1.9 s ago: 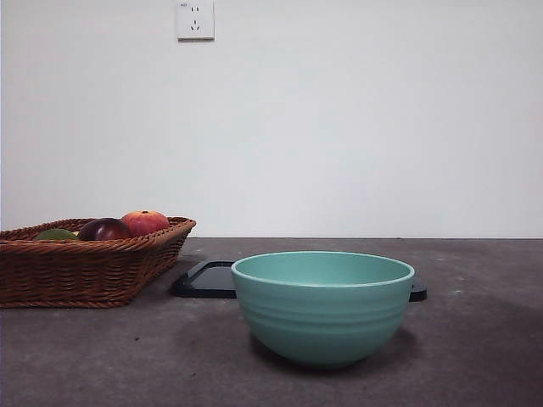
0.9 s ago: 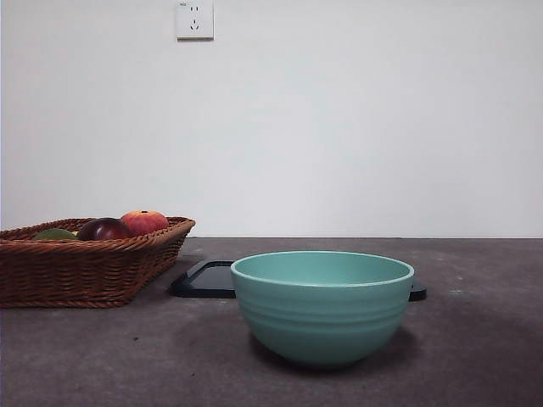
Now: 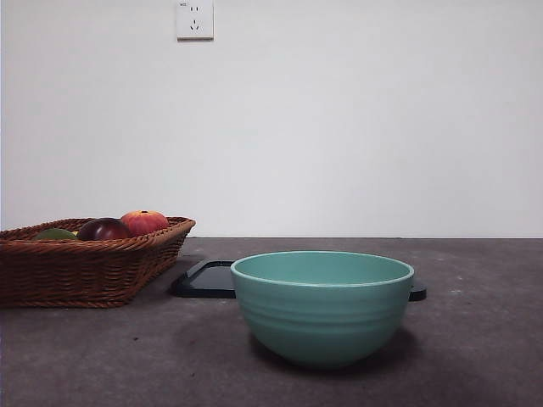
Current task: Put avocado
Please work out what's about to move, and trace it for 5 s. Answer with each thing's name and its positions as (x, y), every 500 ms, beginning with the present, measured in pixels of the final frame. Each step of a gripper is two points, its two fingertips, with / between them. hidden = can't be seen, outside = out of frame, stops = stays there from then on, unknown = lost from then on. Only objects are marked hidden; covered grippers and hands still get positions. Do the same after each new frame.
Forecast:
green avocado: (56, 250) (56, 250) (56, 250) (56, 250) (56, 250) (56, 250) (56, 250) (56, 250) (62, 210) (118, 119) (219, 131)
left gripper: outside outside outside (0, 72)/(32, 33) (0, 117)/(53, 85) (0, 186)/(85, 164) (15, 247)/(109, 228) (21, 273)/(95, 260) (37, 233)/(91, 223) (95, 147)/(154, 130) (196, 164)/(259, 146)

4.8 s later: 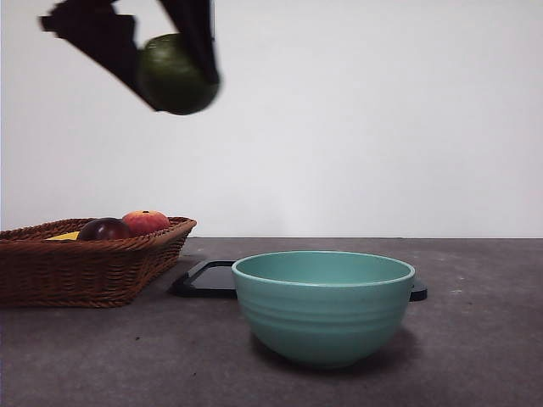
green avocado: (178, 74) (270, 202) (305, 265) (312, 291) (324, 303) (324, 303) (324, 303) (324, 303) (324, 303) (327, 302) (341, 299)
teal bowl: (322, 308) (322, 308) (322, 308) (321, 308) (326, 311) (326, 311) (326, 311) (326, 311) (326, 311) (328, 311) (339, 307)
left gripper: (157, 110)/(216, 85) (243, 231)/(312, 222) (277, 291)/(350, 289) (276, 303)/(367, 294) (291, 220)/(411, 191) outside outside outside outside outside outside
right gripper: outside outside outside outside outside outside outside (408, 36)/(474, 120) (371, 190)/(456, 229) (378, 279)/(454, 295) (393, 294)/(403, 297)

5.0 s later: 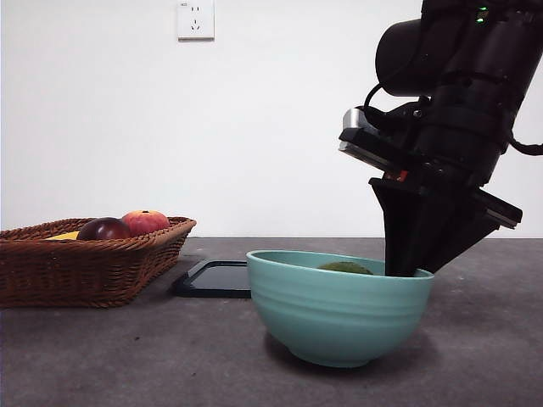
green avocado: (342, 298) (322, 247) (297, 247) stops
teal bowl: (339, 307) (321, 250) (297, 250) stops
right gripper: (394, 295)/(401, 297) (373, 243)/(378, 244) (336, 247)/(342, 250) (317, 207)/(371, 214) (401, 84)/(481, 76) outside outside outside outside outside outside

